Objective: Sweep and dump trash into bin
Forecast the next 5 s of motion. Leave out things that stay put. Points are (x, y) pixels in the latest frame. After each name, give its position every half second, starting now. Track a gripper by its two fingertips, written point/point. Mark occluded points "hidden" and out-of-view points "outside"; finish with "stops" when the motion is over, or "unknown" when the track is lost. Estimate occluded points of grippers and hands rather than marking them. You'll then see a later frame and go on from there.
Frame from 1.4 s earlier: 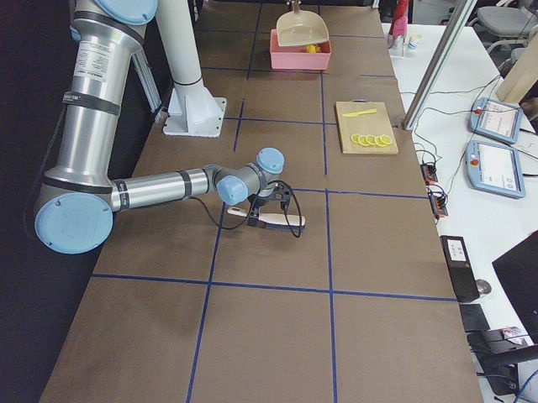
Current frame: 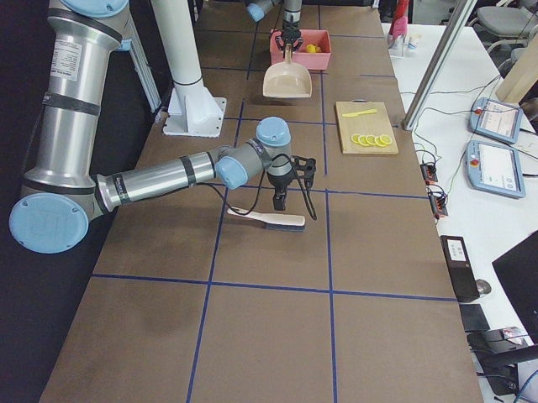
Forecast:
beige dustpan: (288, 78) (285, 84) (282, 89) (279, 93) stops
robot's left gripper: (290, 57)/(284, 57) (286, 68)/(280, 68) (283, 71)/(274, 70) (287, 70)/(271, 68) (297, 59)/(280, 60) (310, 34)/(294, 38) (313, 6)/(303, 14) outside outside outside/(305, 1) outside/(302, 1)
robot's right gripper: (286, 186)/(282, 208) (288, 185)/(284, 208) (288, 185)/(284, 208) (288, 185)/(284, 208) (289, 185)/(285, 208) (293, 181)/(290, 204) (301, 178)/(298, 202) (303, 185)/(302, 210) (294, 228)/(297, 256) (282, 246)/(283, 275) (282, 244)/(283, 274)

